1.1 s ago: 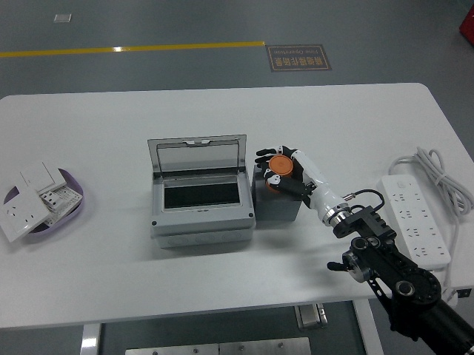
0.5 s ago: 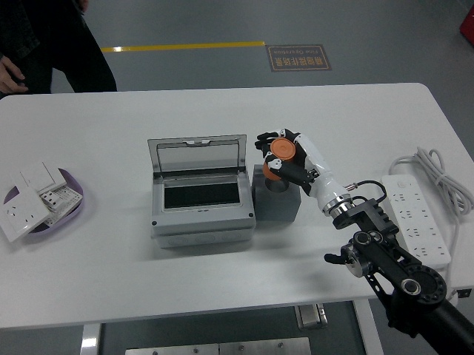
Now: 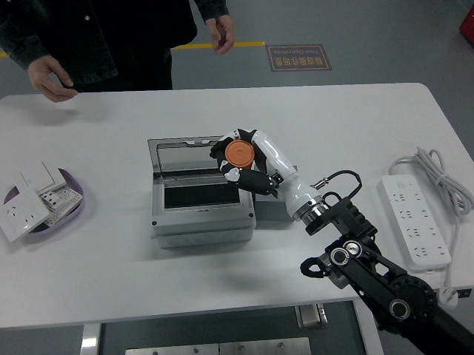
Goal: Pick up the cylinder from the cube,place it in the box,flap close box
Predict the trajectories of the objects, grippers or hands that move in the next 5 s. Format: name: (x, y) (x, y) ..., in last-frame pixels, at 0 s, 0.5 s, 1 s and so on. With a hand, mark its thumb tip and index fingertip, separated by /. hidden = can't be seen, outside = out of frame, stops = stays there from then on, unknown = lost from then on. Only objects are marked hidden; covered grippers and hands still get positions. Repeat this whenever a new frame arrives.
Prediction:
orange cylinder: (239, 162) (215, 178) (212, 191) (212, 190) (210, 195) (214, 198) (218, 198) stops
transparent box lid: (198, 155) (198, 155) (198, 155) (198, 155) (198, 155) (198, 156) (198, 162) (199, 171) (201, 195) stops
white and black robot hand: (220, 160)/(211, 149) (189, 183)/(181, 170) (190, 203)/(181, 186) (191, 201)/(176, 181) (184, 208)/(175, 184) (180, 178)/(174, 154) (187, 155)/(182, 131) (198, 155)/(194, 132) (193, 213)/(182, 185) (205, 173)/(201, 149) (270, 155)/(269, 138)
human hand on the left: (72, 84)/(76, 93) (155, 133)/(136, 173) (170, 138)/(150, 180) (173, 138)/(151, 180) (175, 138)/(151, 180) (176, 137)/(151, 180) (178, 137)/(151, 180) (179, 138)/(150, 180) (160, 124)/(142, 160) (29, 40)/(33, 63) outside
human hand on the right: (216, 47)/(220, 53) (225, 135)/(254, 164) (228, 135)/(249, 171) (226, 135)/(249, 171) (228, 135)/(249, 171) (229, 135)/(249, 171) (229, 138)/(249, 171) (230, 142)/(250, 172) (230, 136)/(249, 154) (113, 83)/(116, 93) outside

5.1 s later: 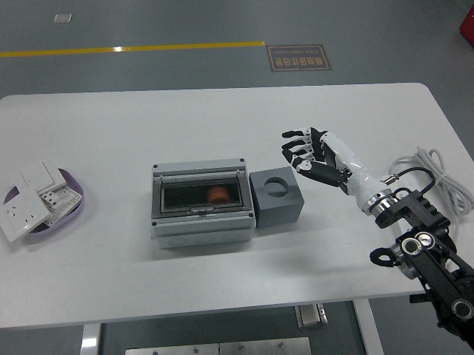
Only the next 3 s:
white and black robot hand: (283, 152)/(282, 135) (299, 148)/(302, 129) (300, 149)/(307, 126) (298, 151)/(306, 126) (292, 156)/(300, 129) (288, 158)/(296, 131) (290, 155)/(299, 126)

